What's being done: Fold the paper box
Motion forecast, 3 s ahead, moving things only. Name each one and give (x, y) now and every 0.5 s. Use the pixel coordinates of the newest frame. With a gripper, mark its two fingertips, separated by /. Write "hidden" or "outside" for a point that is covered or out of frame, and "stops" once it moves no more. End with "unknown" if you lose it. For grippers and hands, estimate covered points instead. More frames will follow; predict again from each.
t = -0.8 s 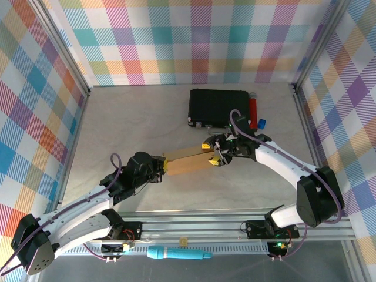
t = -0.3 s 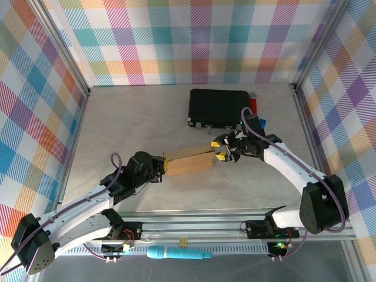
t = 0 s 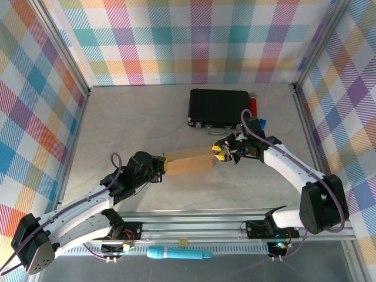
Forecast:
brown cardboard box: (189, 160) (189, 160) (192, 163) (195, 164) stops
robot's left gripper: (166, 162)/(166, 161) (166, 162)/(166, 161) (169, 166)/(169, 165) (166, 190)/(169, 184) (134, 165)/(144, 147) (96, 167)/(117, 158) (109, 149)/(129, 145)
robot's right gripper: (213, 149)/(215, 155) (214, 151)/(215, 153) (217, 161)/(219, 162) (224, 177)/(230, 182) (243, 139)/(263, 150) (254, 152)/(276, 154) (248, 138)/(268, 138)

